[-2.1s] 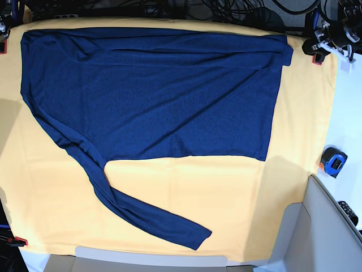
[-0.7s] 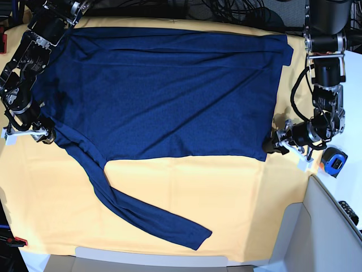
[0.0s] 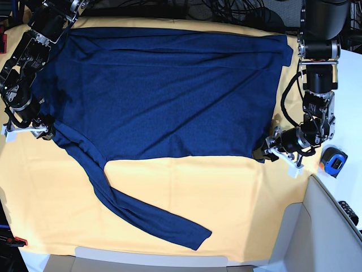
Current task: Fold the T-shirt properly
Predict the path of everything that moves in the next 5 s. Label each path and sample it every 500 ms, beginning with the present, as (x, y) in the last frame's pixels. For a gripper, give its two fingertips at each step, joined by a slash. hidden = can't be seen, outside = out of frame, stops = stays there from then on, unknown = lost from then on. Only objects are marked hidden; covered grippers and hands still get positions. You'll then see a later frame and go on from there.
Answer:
robot's left gripper: (260, 146)/(253, 149) (257, 150)/(252, 151) (253, 149)/(253, 149) (252, 149)/(252, 149) (252, 149)/(251, 149) (252, 149)/(252, 149) (252, 147)/(251, 148) (252, 147)/(251, 147) (251, 148)/(251, 148) (254, 144)/(253, 144) (260, 142)/(260, 142)
robot's right gripper: (56, 133)/(49, 124) (56, 133)/(49, 124) (48, 146)/(41, 137) (75, 151)/(61, 148) (83, 148)/(68, 148) (87, 149)/(72, 150) (91, 147)/(76, 148) (85, 145)/(83, 145) (86, 147)/(84, 147) (78, 140)/(77, 140) (70, 133)/(69, 133)

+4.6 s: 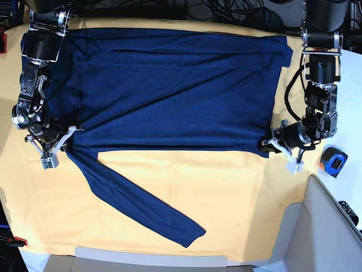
navy long-sleeved T-shirt: (152, 101) (151, 97) (150, 92) (148, 86) (148, 84) stops
robot's left gripper: (257, 144)/(256, 145) (262, 141)/(261, 141) (275, 133)/(275, 133) (275, 115)/(274, 115) (273, 110)/(273, 110) (276, 95)/(275, 95) (282, 95)/(276, 93) (282, 94)/(276, 92) (283, 95)/(276, 93) (280, 94)/(273, 92) (277, 94)/(271, 92)
robot's right gripper: (72, 141)/(71, 141) (70, 130)/(69, 130) (73, 112)/(72, 112) (71, 86)/(70, 87) (67, 76)/(66, 76) (73, 75)/(72, 75) (76, 74)/(66, 76) (80, 70)/(66, 73) (74, 83)/(59, 85) (75, 130)/(59, 129) (115, 144)/(98, 148)

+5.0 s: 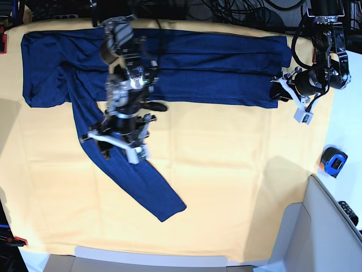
robot's right gripper: (120, 143)/(102, 148) (126, 125)/(112, 131) (124, 128)/(110, 135) (127, 132)/(113, 138) (124, 132)/(124, 132) (127, 126)/(114, 132) (126, 130)/(113, 135) (121, 131)/(116, 134) (118, 127)/(118, 127) (125, 121)/(124, 121) (134, 103)/(134, 103)

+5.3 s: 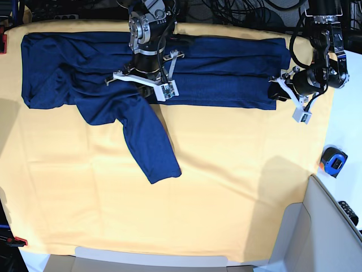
navy long-sleeved T-shirt: (148, 78) (148, 78) (148, 77) (148, 77) (148, 77) (148, 77) (149, 77) (149, 75) (151, 72) stops
robot's left gripper: (275, 93)/(268, 91) (275, 94)/(268, 92) (289, 100)/(282, 99) (296, 100)/(289, 100) (293, 100)/(287, 99) (292, 94)/(286, 94) (292, 94)/(286, 94) (292, 94)/(286, 94) (299, 100)/(293, 100) (308, 96)/(303, 98) (306, 95)/(300, 97)
robot's right gripper: (146, 85)/(145, 86) (143, 91)/(143, 91) (178, 78)/(178, 78) (214, 66)/(214, 66) (158, 135)/(142, 138) (140, 147)/(127, 143) (143, 150)/(141, 149) (184, 149)/(183, 149) (240, 111)/(240, 112) (237, 89)/(237, 90) (243, 83)/(243, 83)

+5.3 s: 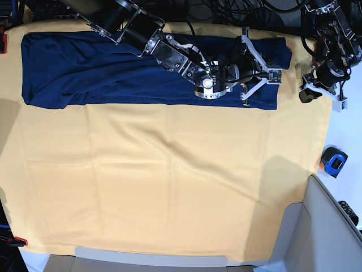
robot's left gripper: (306, 96)/(300, 98) (301, 94)/(296, 96) (301, 94)/(296, 96) (303, 92)/(297, 94) (301, 81)/(292, 81) (290, 85)/(281, 83) (290, 85)/(281, 83) (299, 94)/(291, 93) (278, 92)/(272, 91) (284, 79)/(278, 79) (287, 74)/(281, 73)
robot's right gripper: (262, 59)/(262, 59) (235, 69)/(235, 70) (240, 56)/(233, 82) (253, 74)/(244, 106) (149, 119)/(123, 130) (100, 106)/(74, 107) (82, 97)/(58, 94) (84, 97)/(60, 94) (87, 93)/(64, 90) (87, 93)/(63, 90) (85, 95)/(61, 92)

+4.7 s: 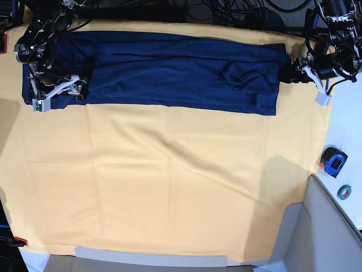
navy long-sleeved T-shirt: (151, 72) (151, 72) (151, 72) (151, 72) (141, 71) (129, 70) (117, 69) (113, 69) (111, 69) stops
robot's left gripper: (287, 75)/(280, 74) (281, 74)/(274, 74) (269, 76)/(263, 75) (261, 76)/(260, 76) (242, 90)/(241, 90) (189, 74)/(188, 73) (164, 71)/(164, 70) (148, 71)/(147, 70) (141, 76)/(141, 75) (137, 81)/(136, 79) (133, 85)/(128, 76)
robot's right gripper: (87, 94)/(63, 91) (85, 95)/(61, 93) (85, 96)/(61, 93) (85, 96)/(60, 93) (70, 96)/(46, 93) (40, 82)/(19, 74) (40, 79)/(19, 71) (42, 79)/(20, 71) (43, 78)/(21, 71) (45, 76)/(23, 68) (45, 77)/(24, 69)

